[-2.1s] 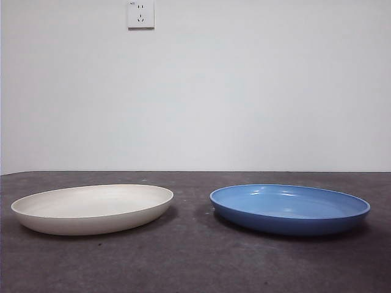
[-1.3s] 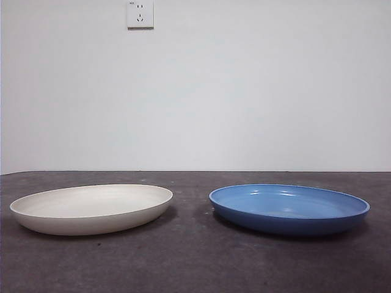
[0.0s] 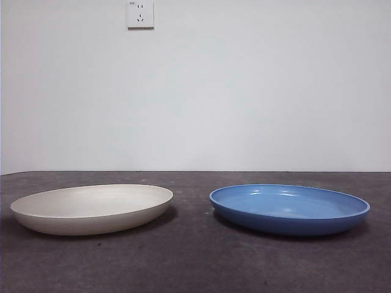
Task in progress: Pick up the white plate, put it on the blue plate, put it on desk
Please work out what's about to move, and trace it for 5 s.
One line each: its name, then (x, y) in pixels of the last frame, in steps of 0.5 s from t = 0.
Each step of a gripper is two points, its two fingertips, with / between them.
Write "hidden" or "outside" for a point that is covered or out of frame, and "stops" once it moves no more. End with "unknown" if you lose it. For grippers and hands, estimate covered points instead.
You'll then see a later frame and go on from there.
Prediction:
white plate: (92, 209) (92, 209) (92, 209) (92, 209) (92, 209) (92, 209) (92, 209) (91, 210) (89, 210) (107, 184) (167, 149)
left gripper: outside outside (0, 26)/(5, 15) (0, 88)/(30, 80) (1, 158)/(50, 151) (6, 193)/(58, 188) (6, 201)/(49, 200) (9, 204)/(34, 205) (15, 200)/(27, 205) (39, 165)/(50, 170) (99, 133)/(108, 137)

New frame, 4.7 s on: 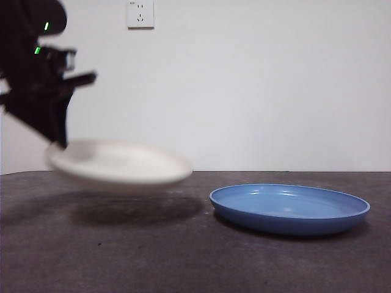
white plate: (119, 167) (197, 139) (260, 142) (284, 186) (287, 198) stops
left gripper: (55, 143)/(64, 148) (127, 126)/(136, 130) (185, 133)/(192, 135) (206, 170)/(213, 172) (207, 177)/(225, 174) (202, 158)/(237, 147) (180, 99)/(215, 84) (120, 37)/(150, 11) (84, 40)/(109, 0) stops
right gripper: outside outside outside outside outside outside outside outside outside (387, 74)/(390, 85) (365, 125)/(390, 135)

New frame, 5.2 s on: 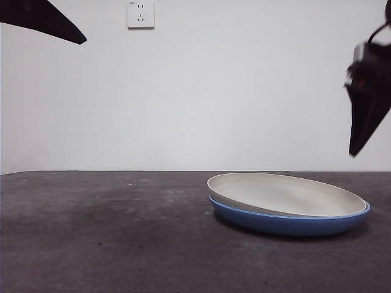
white plate: (287, 200) (287, 200) (287, 200) (285, 201) (288, 187) (266, 153) (212, 137) (187, 166) (189, 188) (190, 195) (191, 196)
blue plate: (290, 209) (290, 209) (290, 209) (288, 210) (291, 195) (269, 162) (214, 146) (190, 175) (191, 197) (192, 203) (192, 203)
right gripper: (352, 156)/(390, 165) (344, 186)/(376, 195) (344, 206)/(368, 207) (346, 205)/(362, 201) (346, 178)/(362, 173) (326, 150)/(341, 146) (273, 141)/(287, 138) (247, 167)/(259, 164) (250, 189)/(261, 187) (245, 195)/(270, 202) (250, 144)/(279, 156)

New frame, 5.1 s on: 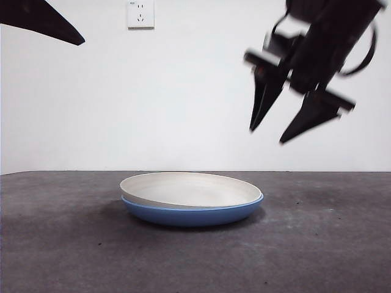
left gripper: (84, 43)/(107, 0) (84, 43)/(107, 0) (84, 43)/(107, 0) (84, 43)/(107, 0) (89, 30)/(102, 7) (93, 20)/(98, 12) (93, 17)/(98, 10) outside outside outside outside
right gripper: (252, 131)/(281, 143) (287, 50)/(316, 72) (312, 7)/(340, 42) (330, 2)/(353, 42) (337, 9)/(348, 30) (340, 15)/(344, 23) stops

